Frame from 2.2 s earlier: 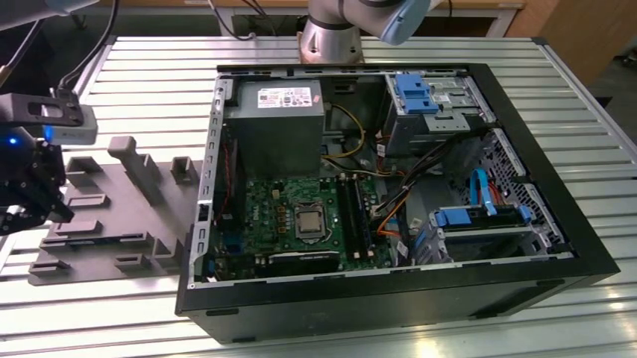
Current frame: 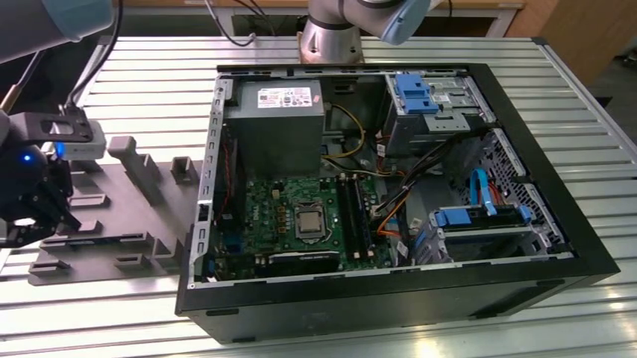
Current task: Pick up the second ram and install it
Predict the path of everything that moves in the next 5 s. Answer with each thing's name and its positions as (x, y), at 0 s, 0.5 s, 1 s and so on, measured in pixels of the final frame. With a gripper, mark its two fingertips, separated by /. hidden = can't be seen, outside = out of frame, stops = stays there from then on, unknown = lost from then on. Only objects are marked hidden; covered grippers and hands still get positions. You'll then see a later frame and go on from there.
gripper: (73, 232)/(73, 233) (74, 233)/(74, 234) (75, 234)/(75, 235) (76, 235)/(76, 235) (77, 235)/(77, 236) (79, 237)/(79, 237) (80, 237)/(79, 238) (81, 235)/(79, 240) (82, 231)/(77, 244) (86, 232)/(81, 246) (88, 234)/(84, 248)

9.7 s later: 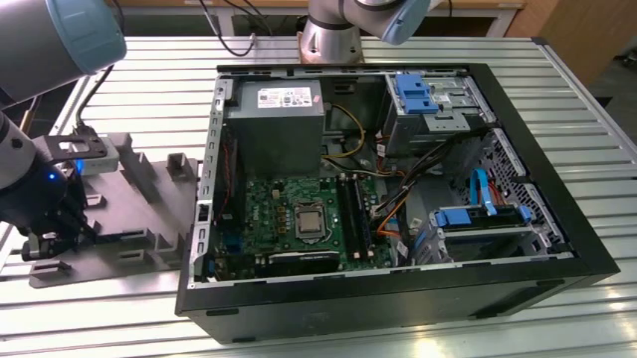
dark RAM stick: (95, 241) (94, 240) (93, 240) (92, 240) (91, 240) (88, 238) (86, 236) (84, 234) (82, 232) (80, 229) (76, 225)
gripper: (90, 241)/(90, 242) (90, 241)/(90, 242) (91, 241)/(90, 242) (91, 241)/(91, 242) (90, 240)/(89, 241) (87, 238)/(86, 239) (84, 236)/(84, 237) (83, 235)/(83, 236) (80, 233)/(80, 234) (77, 230)/(76, 231) (72, 226)/(72, 227)

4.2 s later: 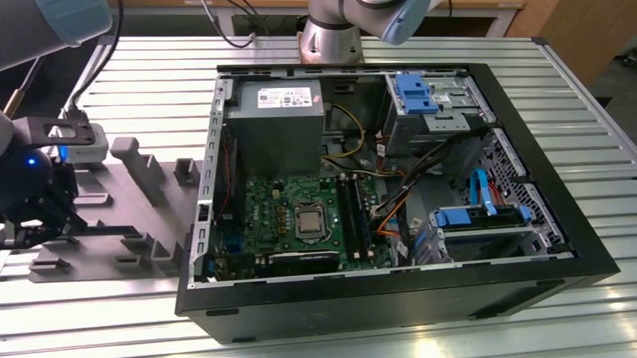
dark RAM stick: (82, 232) (78, 228) (75, 224) (72, 220) (69, 216) (64, 212) (61, 209) (58, 206) (56, 204) (53, 202) (50, 200)
gripper: (79, 232)/(78, 232) (75, 228)/(74, 229) (70, 225)/(70, 226) (66, 221)/(65, 222) (61, 217)/(60, 218) (55, 213)/(55, 214) (51, 210)/(51, 211) (48, 207)/(47, 208) (46, 205)/(45, 206) (43, 203)/(43, 204) (39, 200)/(38, 201)

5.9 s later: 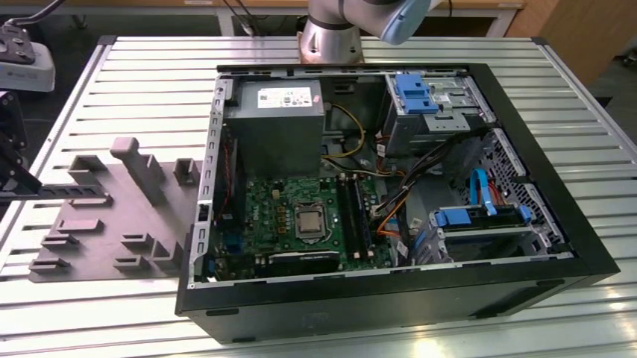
dark RAM stick: (44, 193) (41, 190) (37, 186) (33, 182) (29, 178) (25, 174) (22, 171) (20, 168) (18, 165) (16, 162) (14, 160)
gripper: (31, 193)/(30, 194) (26, 190)/(26, 191) (22, 186)/(21, 187) (16, 182)/(16, 183) (11, 178)/(10, 179) (6, 174)/(5, 175) (2, 171)/(1, 172) outside outside outside outside

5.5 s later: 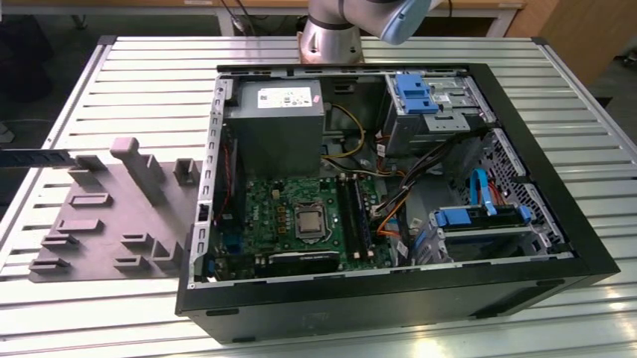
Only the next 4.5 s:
dark RAM stick: (13, 158) (11, 155) (10, 153) (9, 150) (7, 148) (5, 143) (4, 139) (2, 135) stops

